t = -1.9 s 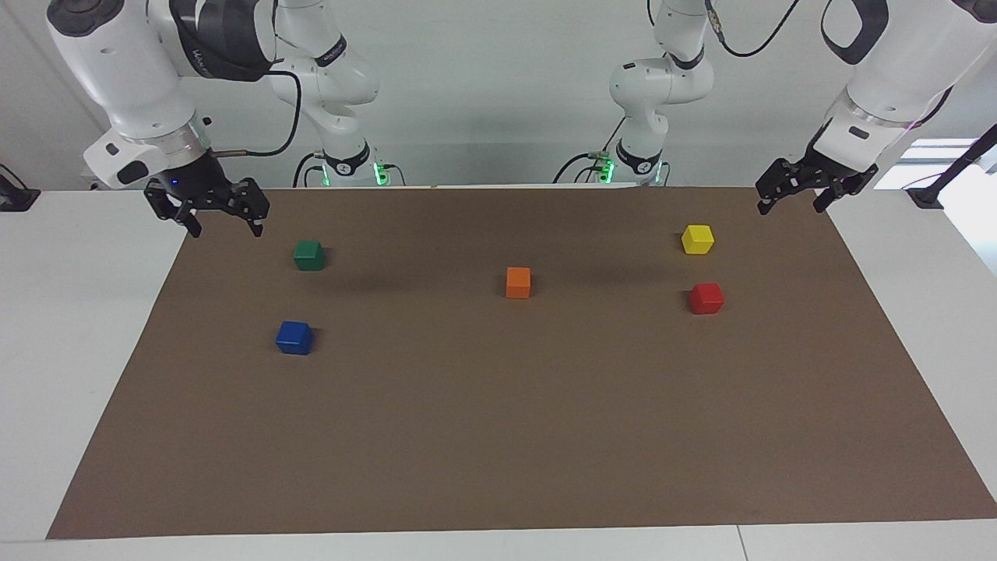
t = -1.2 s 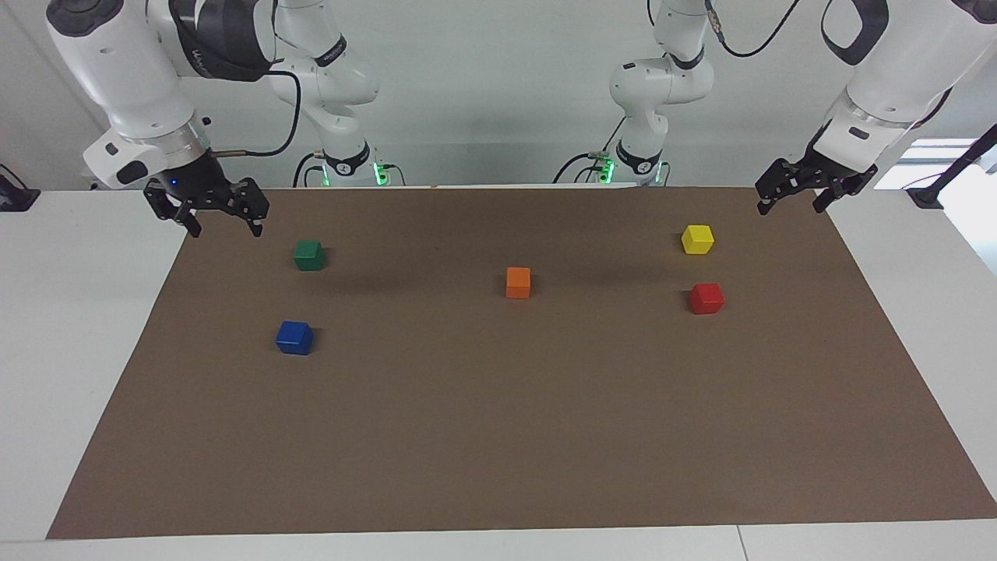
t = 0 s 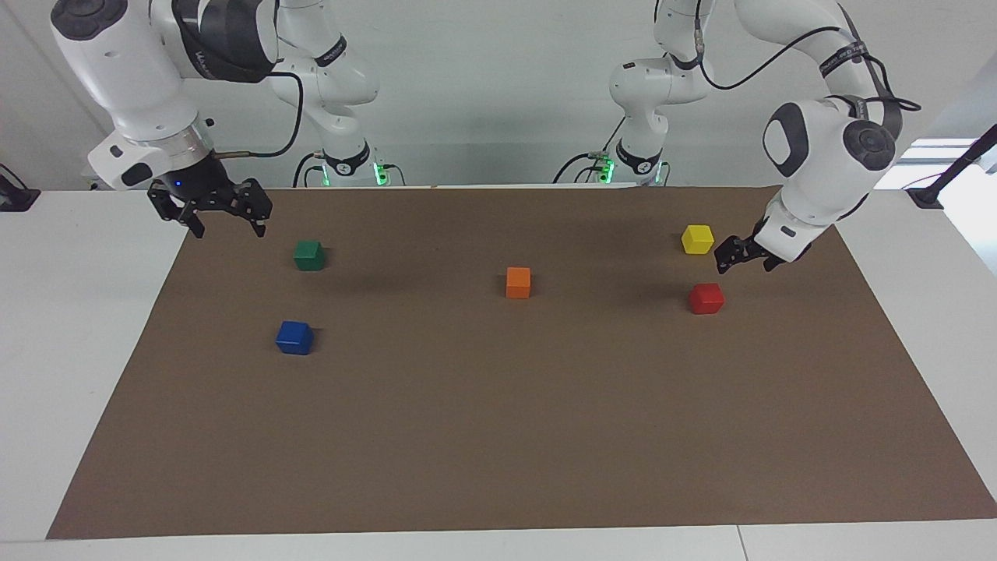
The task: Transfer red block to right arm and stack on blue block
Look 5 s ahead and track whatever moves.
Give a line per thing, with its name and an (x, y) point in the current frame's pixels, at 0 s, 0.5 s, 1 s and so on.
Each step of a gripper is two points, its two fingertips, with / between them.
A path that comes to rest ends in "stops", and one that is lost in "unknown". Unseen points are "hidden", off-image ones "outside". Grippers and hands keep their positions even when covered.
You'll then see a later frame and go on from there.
red block: (707, 298) (707, 298) (707, 298) (707, 298) (709, 297) (704, 278) (668, 238) (618, 204) (561, 190) (525, 178) (510, 171)
robot's left gripper: (723, 270)/(766, 268) (701, 290)/(741, 287) (696, 296)/(735, 292) (693, 300)/(732, 296) (695, 304)/(717, 302) (696, 286)/(715, 280) (674, 249)/(682, 233) (611, 214)/(609, 190) (557, 207)/(552, 180) (521, 197)/(516, 170) (505, 186)/(499, 163)
robot's right gripper: (203, 232)/(260, 232) (259, 248)/(309, 235) (300, 254)/(334, 227) (332, 238)/(344, 204) (371, 232)/(359, 193) (418, 216)/(398, 185) (434, 205)/(410, 176) (468, 200)/(441, 171) (490, 200)/(464, 171) (502, 200)/(476, 171) (518, 201)/(493, 172)

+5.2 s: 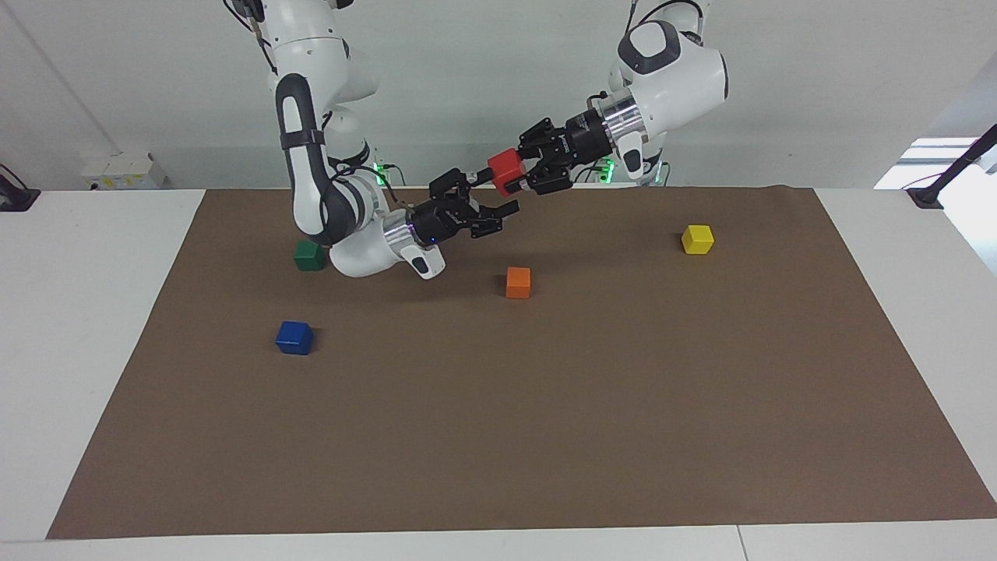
red block: (506, 170) (503, 177) (500, 183) (500, 184) (501, 185) (502, 195) (495, 208) (449, 205) (403, 221) (349, 237) (300, 249)
robot's left gripper: (505, 188)/(500, 166) (503, 193)/(496, 172) (499, 199)/(492, 178) (500, 200)/(492, 179) (501, 200)/(493, 178) (527, 212)/(511, 174) (581, 223)/(565, 186) (652, 235)/(642, 203) (682, 239)/(691, 215) (710, 240)/(738, 221) (720, 225)/(762, 213)
robot's right gripper: (518, 202)/(494, 173) (518, 202)/(494, 172) (519, 199)/(499, 173) (519, 196)/(506, 178) (520, 197)/(506, 179) (520, 206)/(508, 187) (514, 219)/(506, 200) (461, 219)/(464, 198) (409, 241)/(422, 226) (342, 251)/(366, 245) (286, 258)/(316, 258)

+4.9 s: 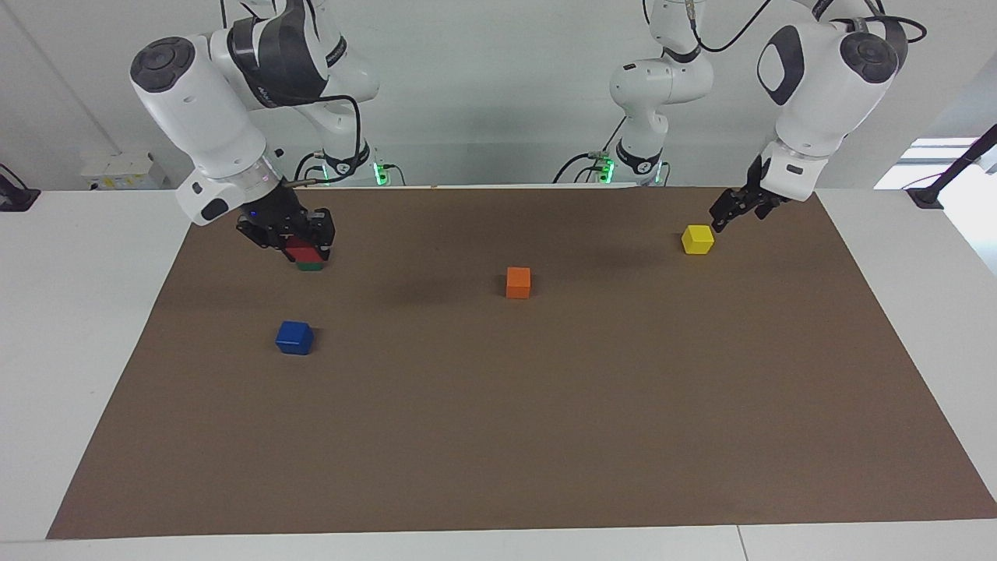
red block: (305, 246) (281, 263) (274, 293) (274, 310) (272, 323) (277, 325) (282, 327) stops
robot's left gripper: (718, 228)/(759, 215) (732, 238)/(777, 227) (722, 229)/(769, 219) (729, 228)/(773, 217) (719, 229)/(765, 219) (722, 227)/(769, 218) (727, 227)/(773, 218) stops
robot's right gripper: (295, 257)/(324, 256) (268, 271)/(297, 274) (263, 303)/(290, 307) (259, 318)/(285, 323) (261, 332)/(286, 337) (267, 336)/(292, 340) (270, 336)/(295, 339) (272, 335)/(296, 338) (271, 335)/(297, 338) (262, 331)/(305, 336) (256, 319)/(302, 323)

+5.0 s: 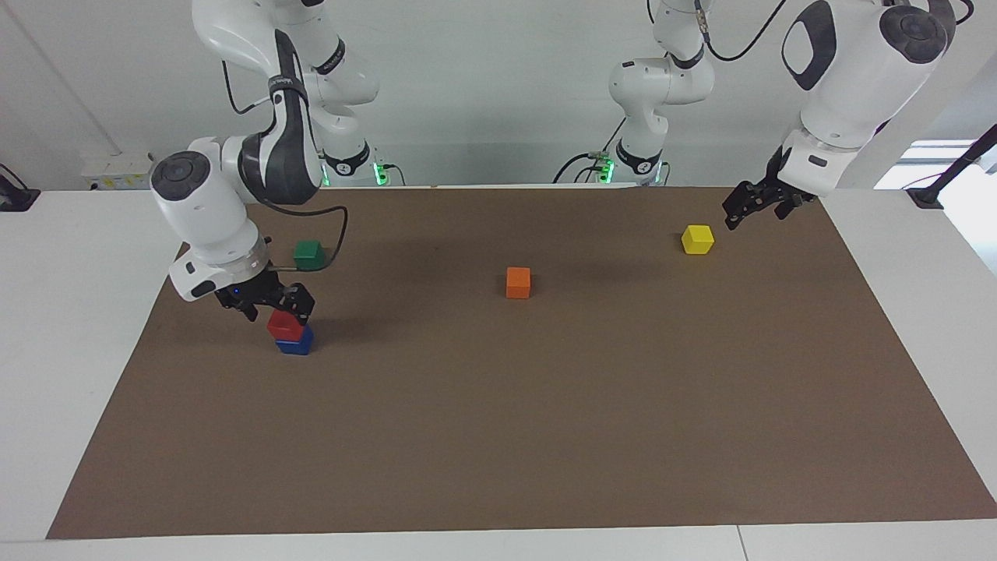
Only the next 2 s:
robot's right gripper: (255, 317)/(302, 322) (246, 264)/(295, 268) (228, 226)/(282, 227) (220, 228)/(274, 228) (215, 227)/(269, 228)

